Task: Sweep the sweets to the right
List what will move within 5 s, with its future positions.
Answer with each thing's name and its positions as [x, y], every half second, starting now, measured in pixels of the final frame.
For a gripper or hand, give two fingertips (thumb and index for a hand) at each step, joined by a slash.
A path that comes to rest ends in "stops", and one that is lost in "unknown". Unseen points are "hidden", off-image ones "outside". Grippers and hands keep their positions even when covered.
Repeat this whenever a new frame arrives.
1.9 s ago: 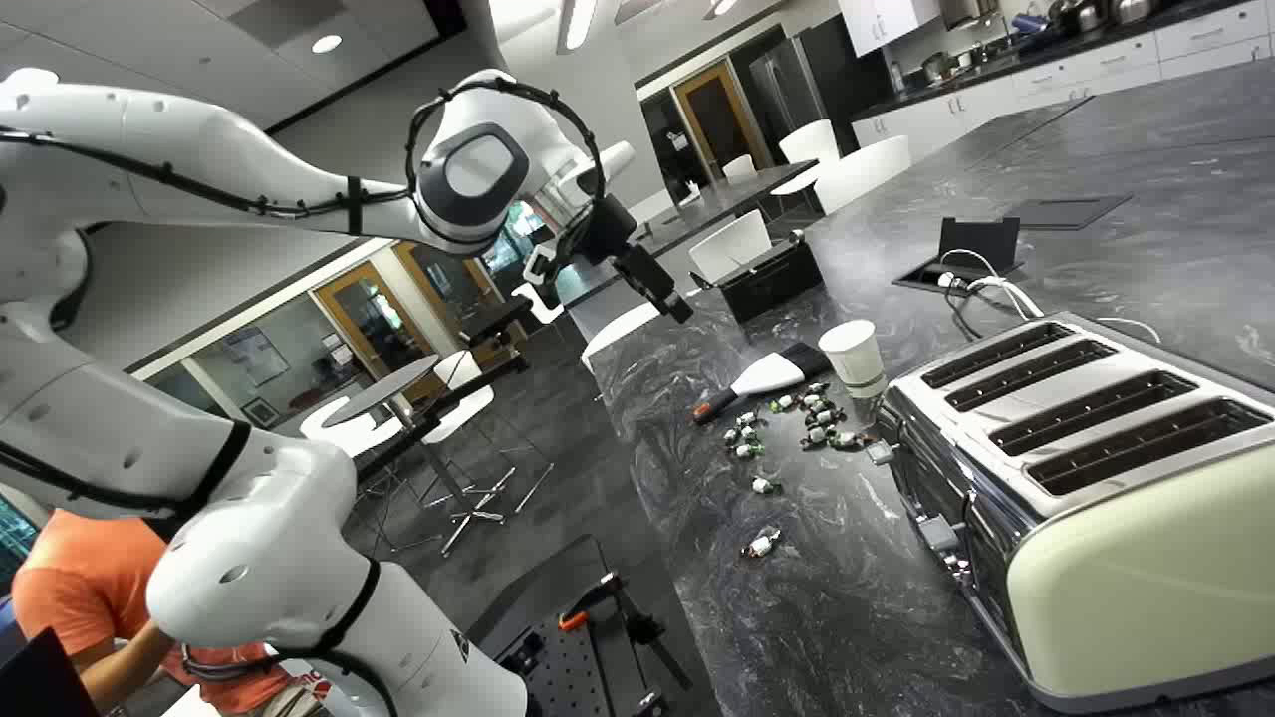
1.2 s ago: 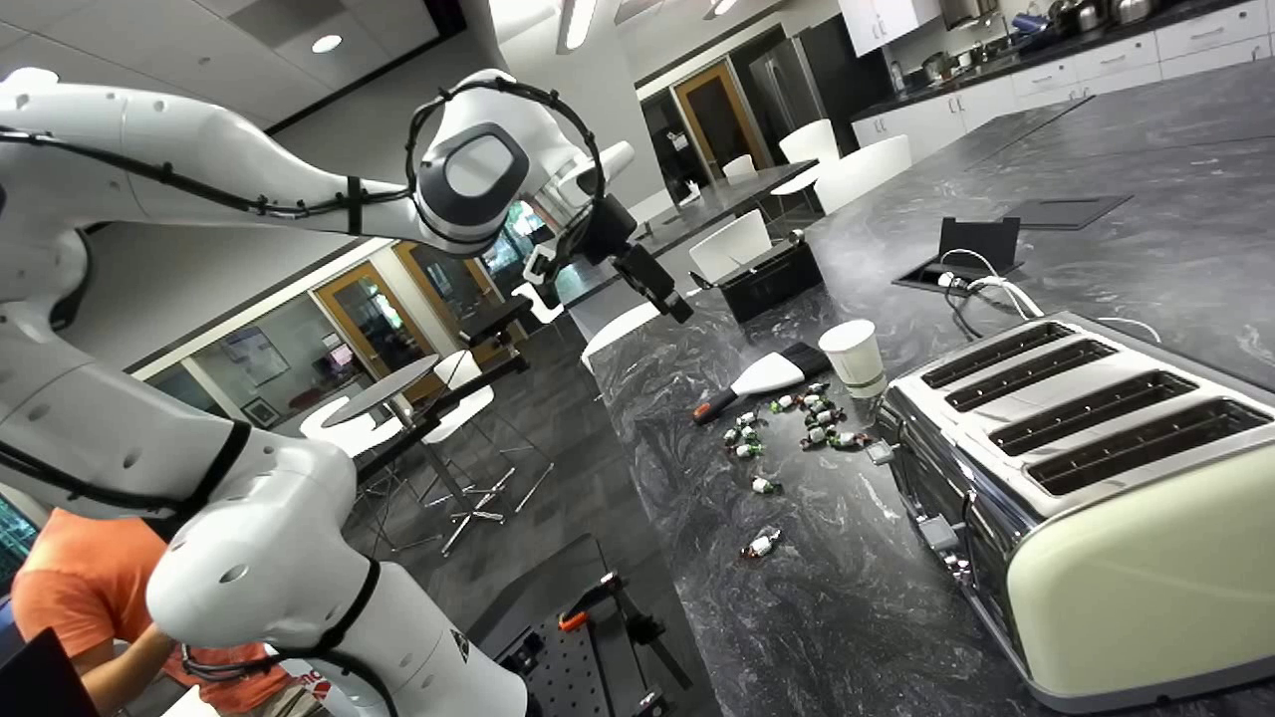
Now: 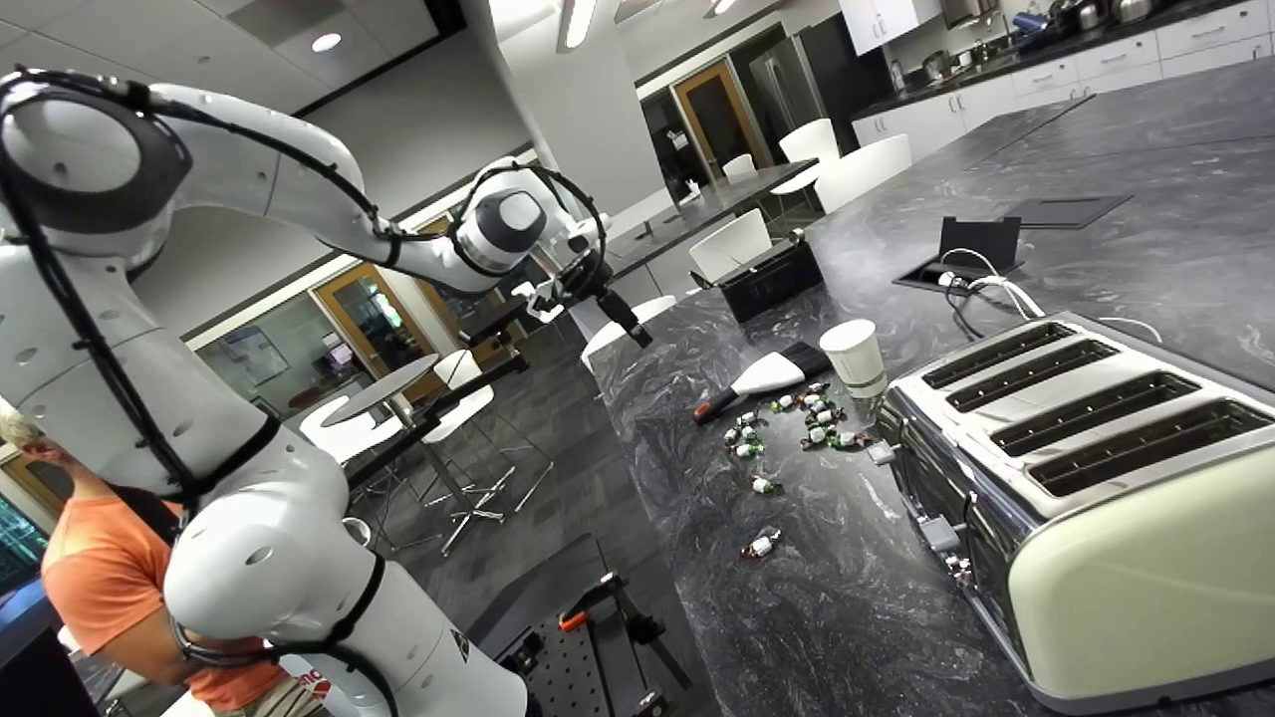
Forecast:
human hand: outside outside outside [220, 623]/[238, 635] [235, 626]/[252, 637] [250, 634]/[263, 644] [255, 639]/[267, 650] [255, 643]/[269, 655] [255, 643]/[269, 655] [236, 630]/[251, 644] [194, 617]/[210, 628]
gripper: [648, 341]/[637, 334] [672, 355]/[657, 345] [681, 361]/[665, 354] [686, 374]/[675, 361] [700, 387]/[692, 369] [708, 396]/[699, 380] [715, 403]/[702, 389] [717, 406]/[703, 393] [719, 412]/[706, 399] [718, 412]/[713, 407] [714, 394]/[708, 389]

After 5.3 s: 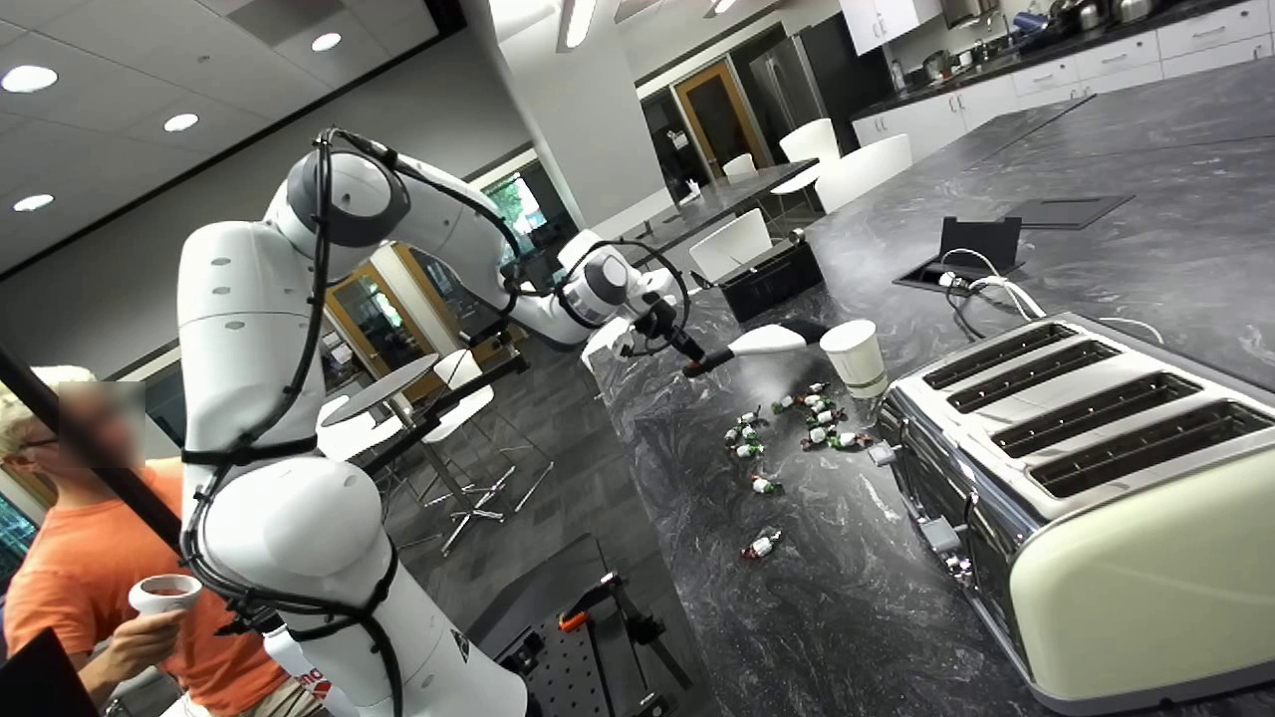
white and black hand brush: [763, 343] [760, 344] [757, 346] [764, 349] [772, 352] [780, 354] [777, 367] [773, 380] [766, 406] [755, 427] [746, 408]
human hand: [169, 609]/[185, 619] [169, 609]/[186, 620] [169, 609]/[187, 621] [186, 615]/[204, 627] [206, 622]/[224, 634] [226, 629]/[244, 641] [214, 632]/[232, 645] [200, 635]/[218, 649] [160, 653]/[179, 665] [139, 647]/[164, 657] [153, 622]/[178, 635]
gripper: [710, 367]/[704, 362] [708, 355]/[701, 350] [702, 351]/[693, 348] [692, 348]/[682, 347] [701, 346]/[690, 348] [725, 342]/[712, 345] [730, 354]/[716, 357] [719, 366]/[705, 369] [715, 405]/[700, 406] [697, 439]/[681, 438] [692, 409]/[676, 410]

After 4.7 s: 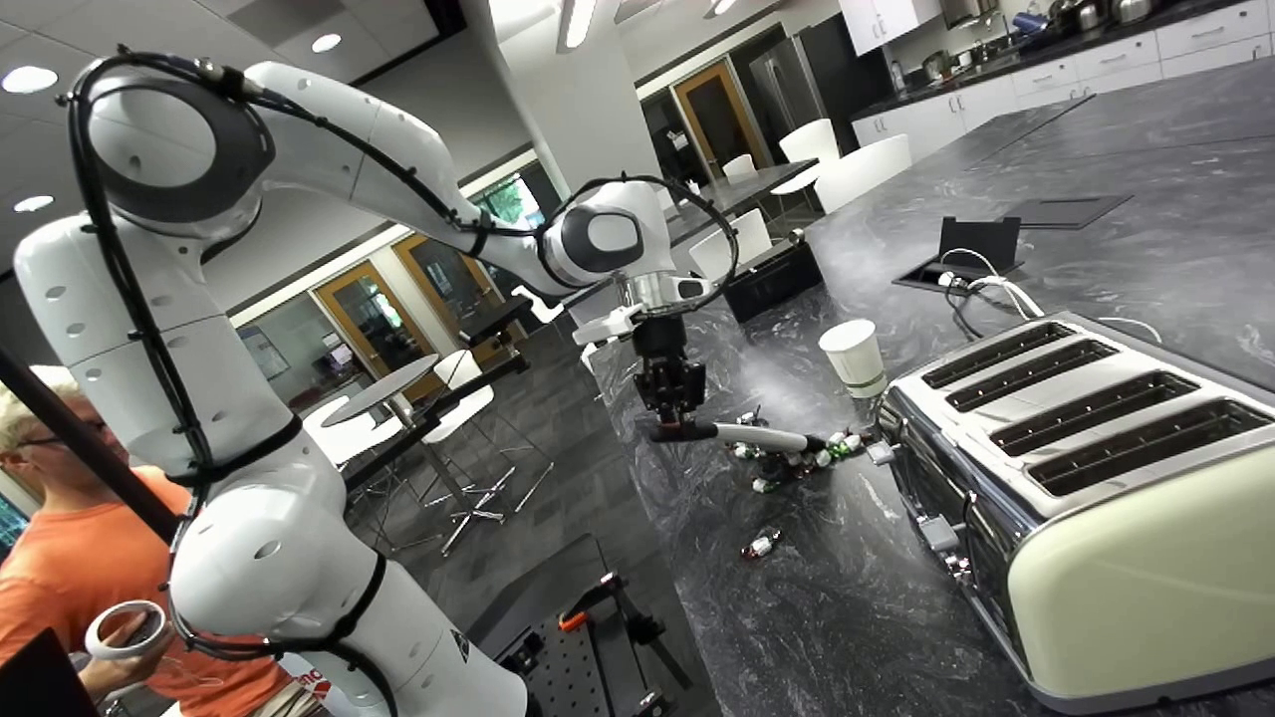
white and black hand brush: [749, 436] [742, 383] [738, 376] [734, 381] [730, 386] [740, 399] [751, 414] [758, 426] [764, 437] [767, 441] [755, 417]
pile of wrapped sweets: [791, 450] [791, 452] [791, 452] [791, 452] [791, 452] [791, 454] [791, 456] [792, 465] [792, 476] stops
human hand: [135, 635]/[165, 645] [169, 610]/[189, 625] [185, 614]/[204, 628] [197, 625]/[216, 637] [210, 636]/[229, 646] [196, 640]/[218, 652] [180, 643]/[203, 658] [162, 626]/[189, 646] [145, 607]/[175, 631] [140, 595]/[170, 621] [180, 609]/[206, 629]
gripper: [691, 437]/[674, 437] [693, 380]/[677, 383] [685, 351]/[667, 359] [695, 348]/[677, 359] [704, 356]/[686, 368] [731, 367]/[711, 379] [746, 387]/[724, 399] [763, 411]/[738, 424] [773, 426]/[746, 442] [740, 394]/[714, 409] [686, 357]/[666, 371]

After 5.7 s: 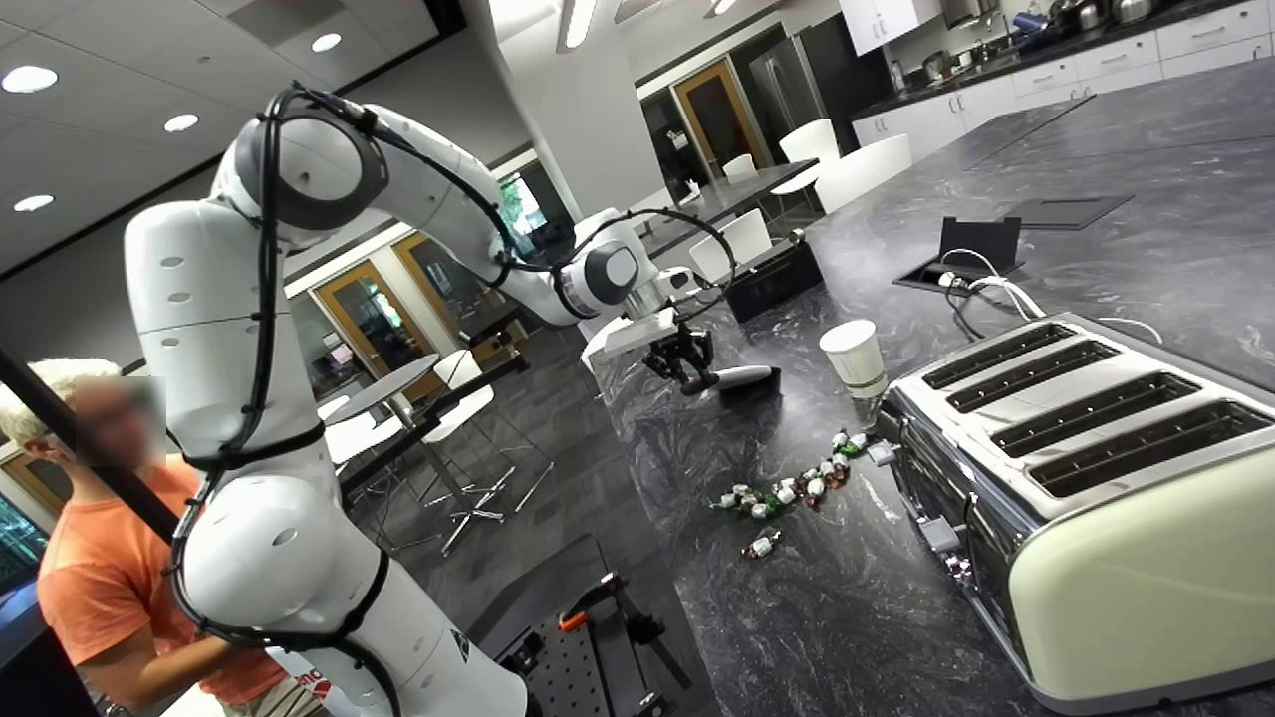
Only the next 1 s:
gripper: [707, 382]/[690, 388] [735, 405]/[718, 410] [744, 409]/[718, 417]

